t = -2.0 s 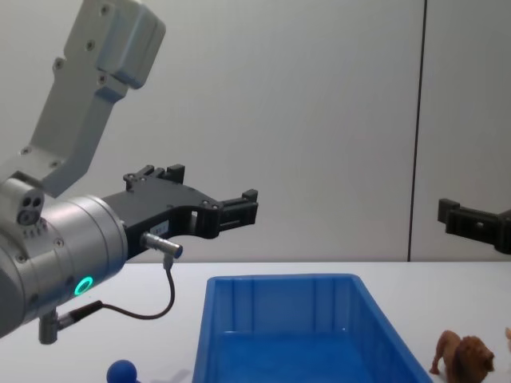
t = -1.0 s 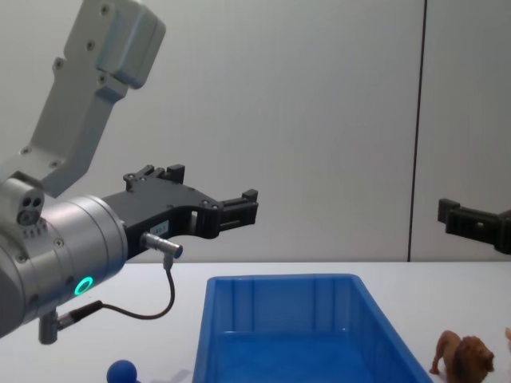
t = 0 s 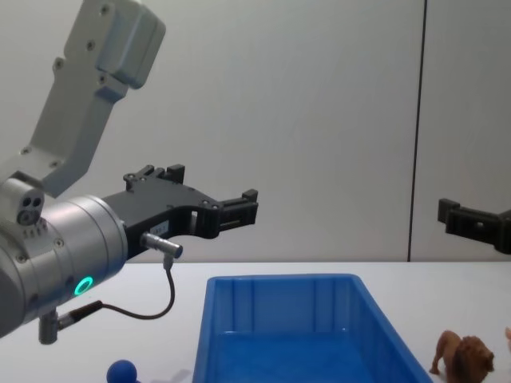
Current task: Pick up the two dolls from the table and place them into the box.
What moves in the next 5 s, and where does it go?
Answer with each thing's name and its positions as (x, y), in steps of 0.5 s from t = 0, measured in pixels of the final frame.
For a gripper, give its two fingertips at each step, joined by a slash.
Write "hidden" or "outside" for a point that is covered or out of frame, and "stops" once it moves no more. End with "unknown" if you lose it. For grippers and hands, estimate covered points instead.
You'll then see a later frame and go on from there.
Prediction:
pink toy pig: (509, 341) (509, 341) (509, 341) (509, 341) (509, 341) (509, 339) (508, 329) (496, 314) (443, 283) (390, 251) (337, 310)
right gripper: (446, 209)/(509, 195) (456, 216)/(509, 201) (482, 237)/(509, 222) outside outside outside outside outside outside (386, 258)/(417, 246) (353, 275)/(400, 257)

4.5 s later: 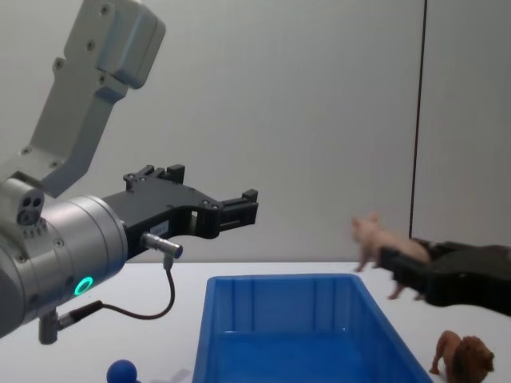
pink toy pig: (390, 251) (337, 310) (283, 369) (283, 369) (283, 369) (283, 369) (283, 369) (283, 369) (283, 369) (283, 369) (278, 365)
brown toy lion: (463, 359) (463, 359) (463, 359) (463, 359) (463, 359) (463, 359) (461, 359) (457, 357) (429, 296) (371, 212) (315, 377)
right gripper: (386, 258)/(417, 246) (353, 275)/(400, 257) (320, 293)/(382, 267) (393, 287)/(461, 263) (420, 307)/(481, 284) (446, 327)/(500, 306) (462, 340)/(504, 323) (461, 345)/(488, 334) (439, 268)/(464, 260) (390, 180)/(414, 174) (348, 193)/(399, 178)

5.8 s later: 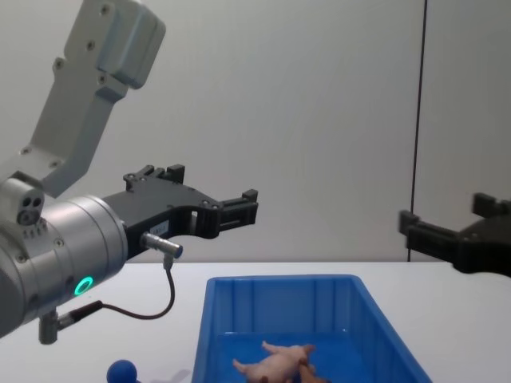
blue toy duck: (123, 378) (123, 378) (123, 378) (123, 378) (123, 378) (123, 378) (123, 378) (124, 378) (130, 366) (148, 318) (191, 258)
left gripper: (177, 171)/(251, 196) (175, 173)/(249, 199) (152, 195)/(225, 220) (117, 227)/(191, 251) (89, 278)/(163, 300) (71, 323)/(144, 344) (84, 347)/(142, 364) (103, 361)/(141, 372) (115, 349)/(141, 356) (133, 297)/(154, 303) (174, 235)/(196, 243)
right gripper: (406, 221)/(481, 203) (448, 229)/(504, 211) (467, 232)/(509, 215) (475, 233)/(509, 216) stops

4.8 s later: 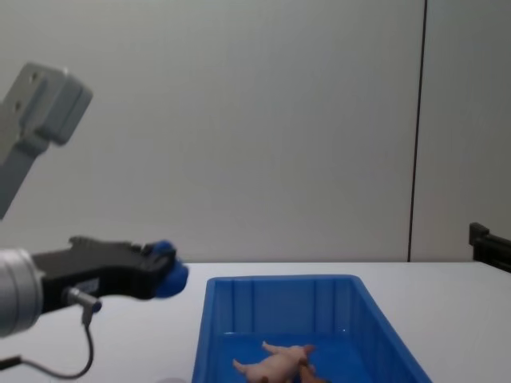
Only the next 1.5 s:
blue toy duck: (166, 271) (227, 238) (242, 287) (244, 342)
left gripper: (152, 251)/(171, 257) (208, 213)/(233, 221) (227, 195)/(272, 212) (235, 186)/(298, 210)

